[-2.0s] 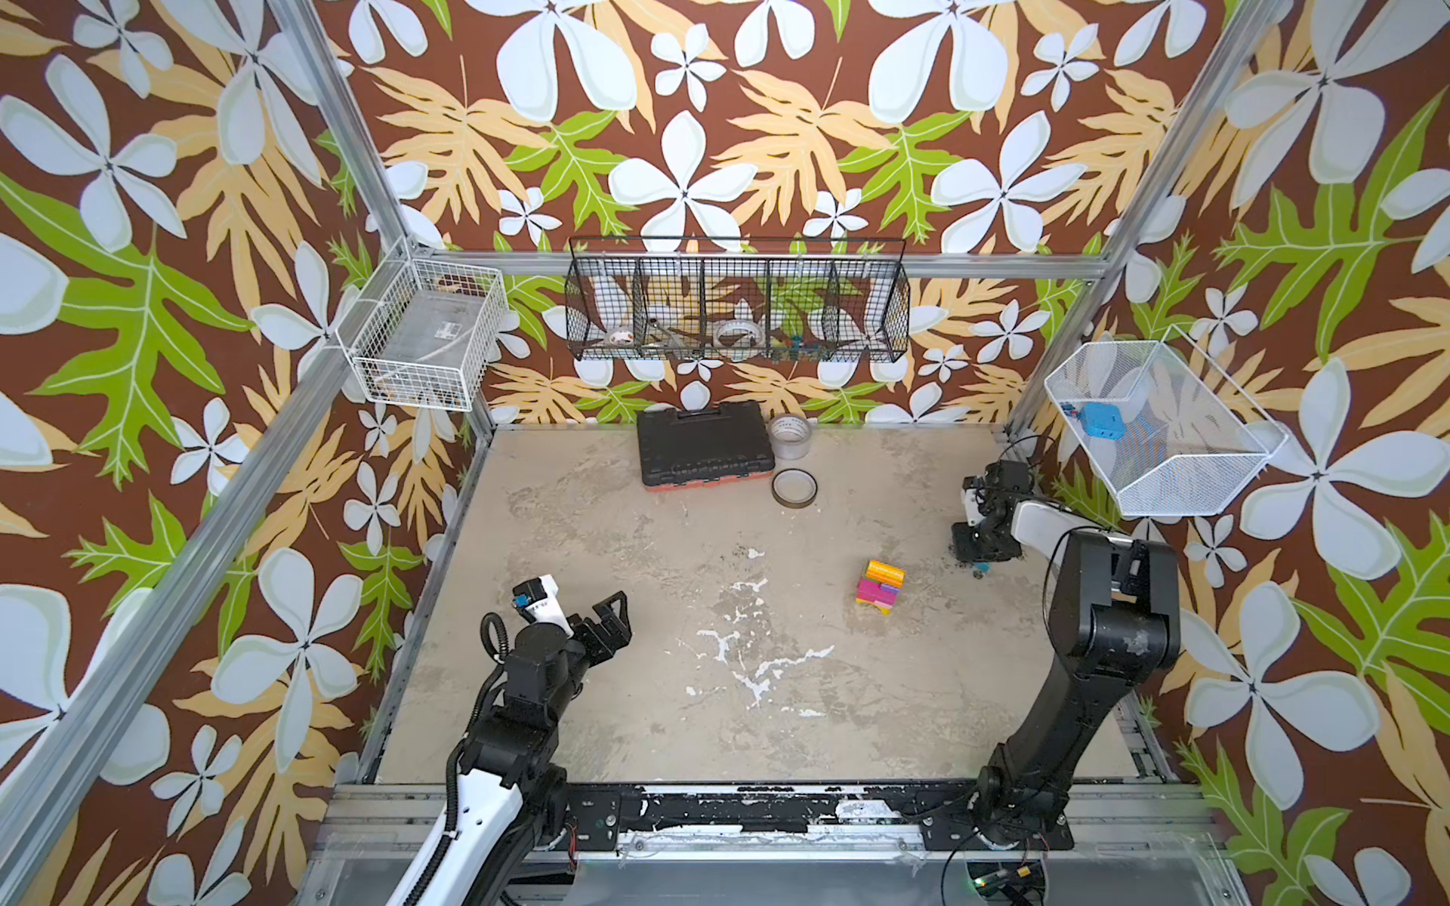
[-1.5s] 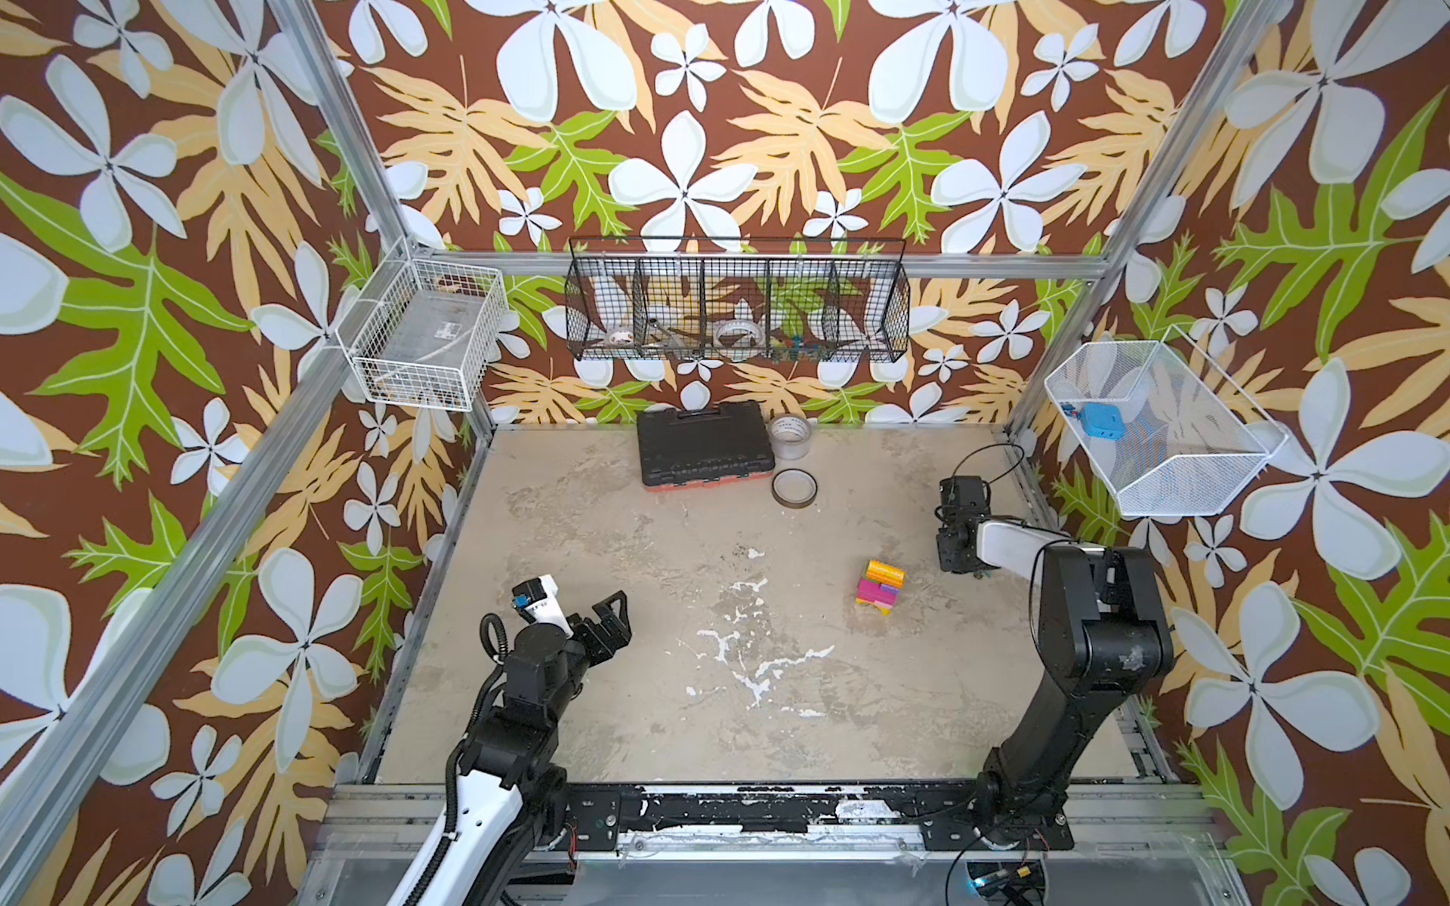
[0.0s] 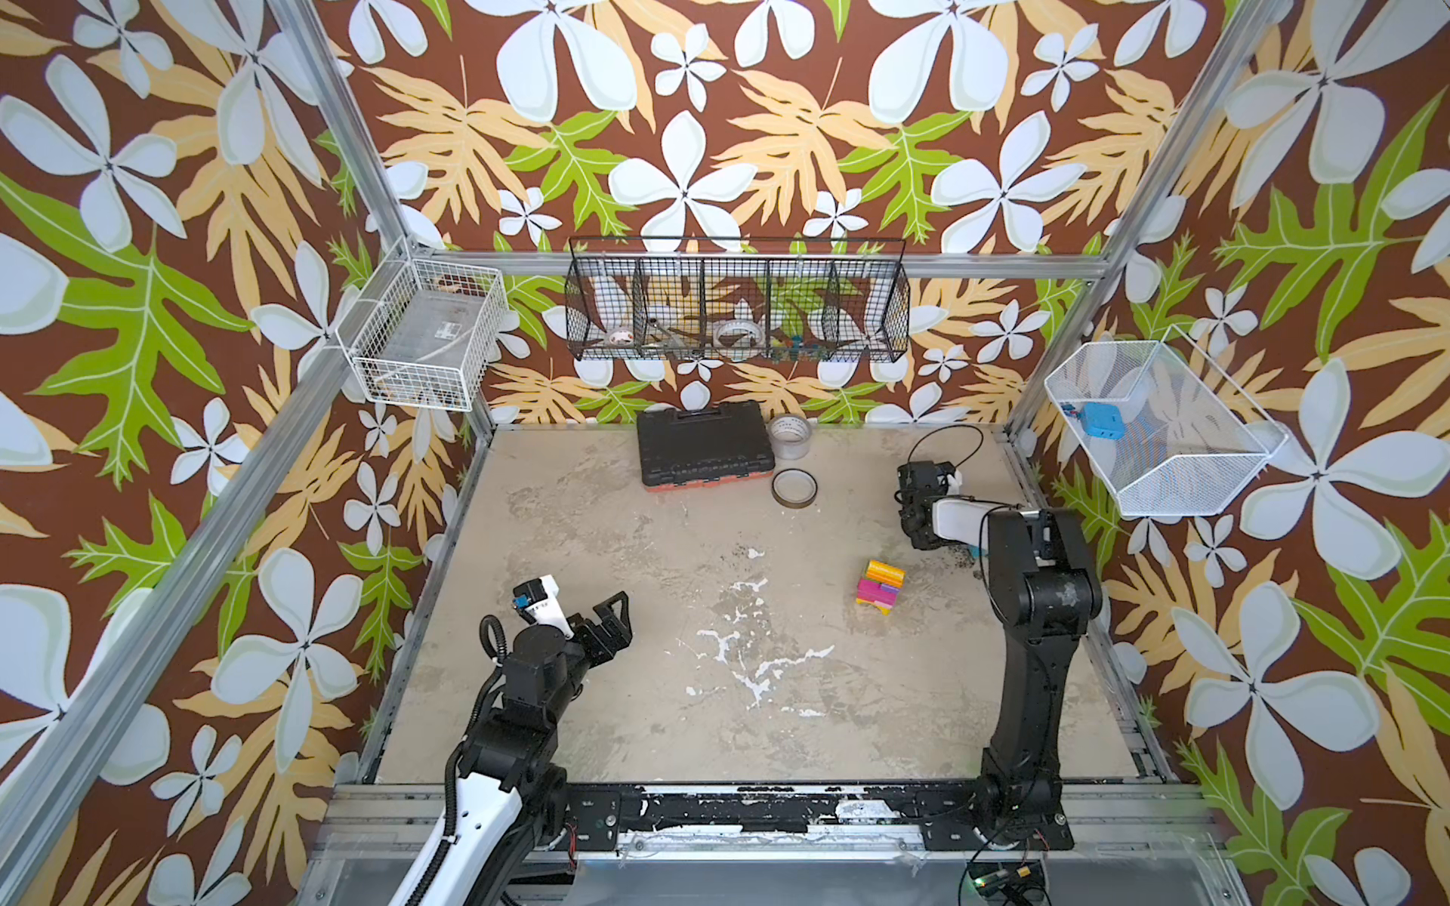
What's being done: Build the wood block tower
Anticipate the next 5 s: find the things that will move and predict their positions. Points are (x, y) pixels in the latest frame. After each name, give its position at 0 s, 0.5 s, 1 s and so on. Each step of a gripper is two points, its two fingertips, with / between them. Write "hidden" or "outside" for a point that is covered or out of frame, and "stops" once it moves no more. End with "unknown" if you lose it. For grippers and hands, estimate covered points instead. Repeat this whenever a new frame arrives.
teal wood block: (974, 548) (974, 548) (974, 548) hidden hidden (965, 539) (964, 538) hidden (927, 476) (902, 506) (872, 551)
robot's right gripper: (959, 531)/(984, 528) (943, 528)/(986, 523) (947, 526)/(993, 527) (939, 551)/(975, 552) (949, 544)/(986, 544) (950, 531)/(970, 530) (951, 540)/(968, 539) (955, 525)/(966, 524) (922, 494)/(933, 489) (914, 481)/(923, 469) (878, 579)/(880, 565)

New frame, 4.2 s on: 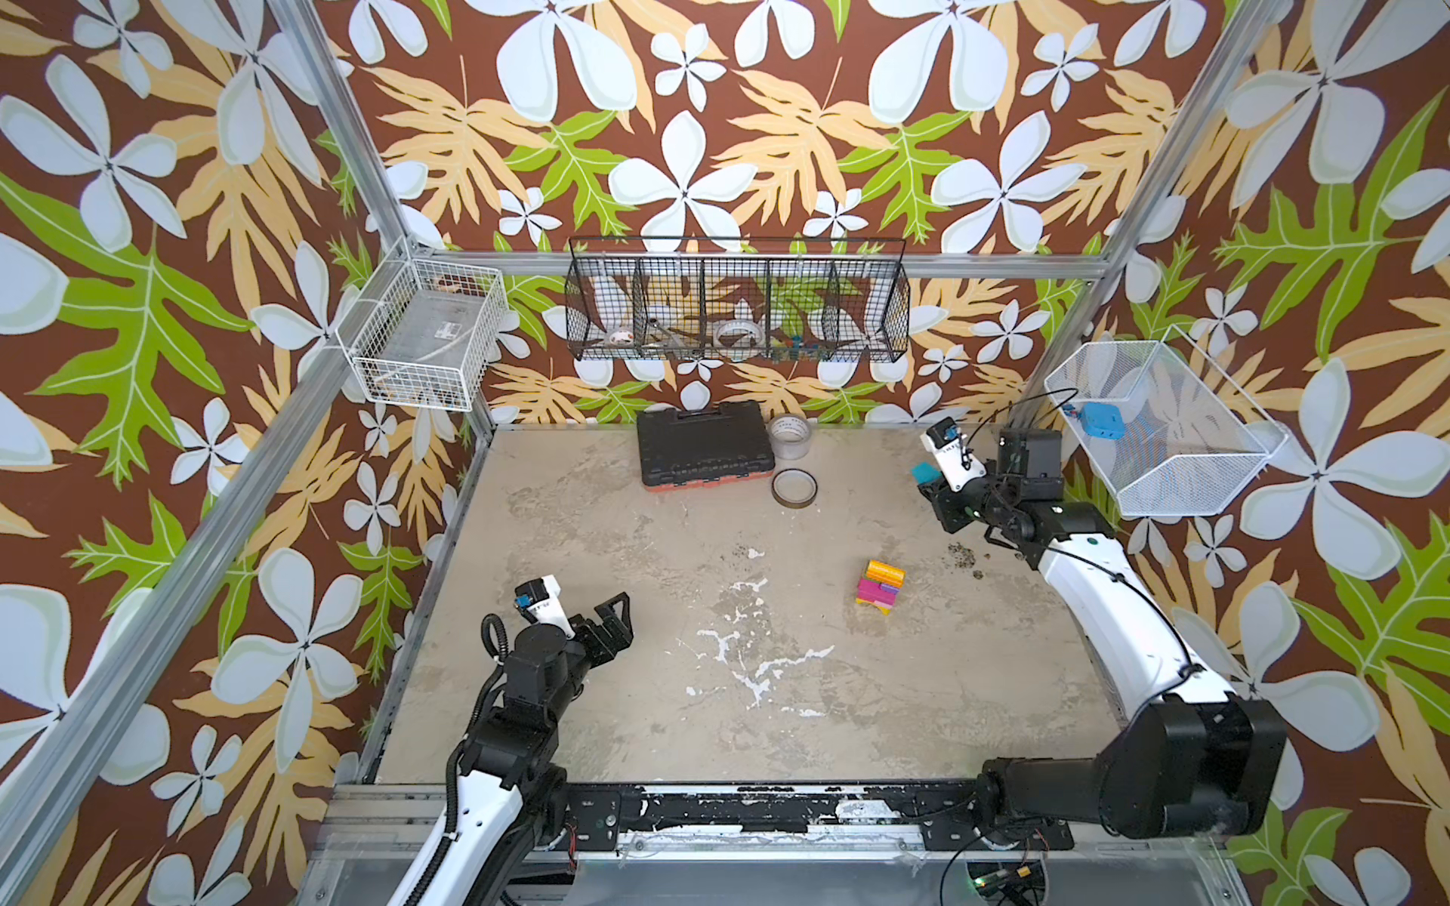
teal wood block: (927, 476) (886, 526) (875, 562) stops
robot's right gripper: (922, 486)/(934, 479) (905, 502)/(913, 489) (880, 586)/(882, 572) (887, 577)/(890, 564) (885, 575)/(888, 563) (884, 576)/(888, 562) (885, 579)/(891, 558) (887, 577)/(892, 559) (882, 577)/(890, 552) stops

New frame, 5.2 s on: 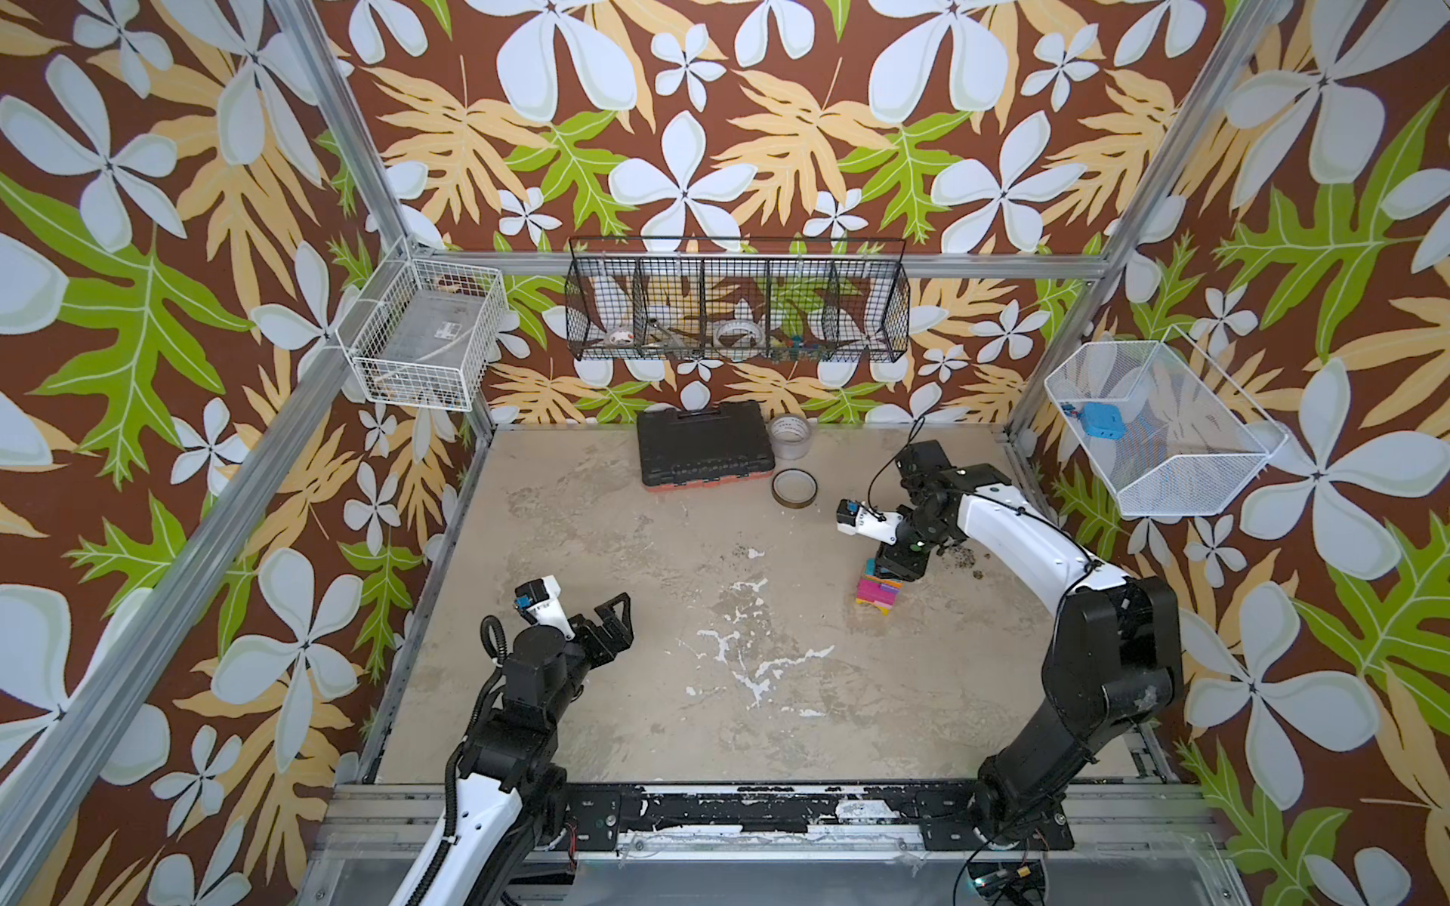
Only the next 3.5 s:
robot's left gripper: (584, 617)/(627, 597) (584, 617)/(627, 597) (584, 617)/(627, 597) (576, 617)/(622, 595) (530, 569)/(582, 546) (518, 581)/(577, 558) (536, 563)/(595, 548) (527, 559)/(585, 543)
robot's right gripper: (877, 576)/(884, 552) (878, 576)/(886, 553) (876, 567)/(885, 543) (877, 532)/(902, 493) (946, 540)/(1002, 548) (943, 530)/(994, 541) (922, 558)/(979, 560) (916, 550)/(973, 549)

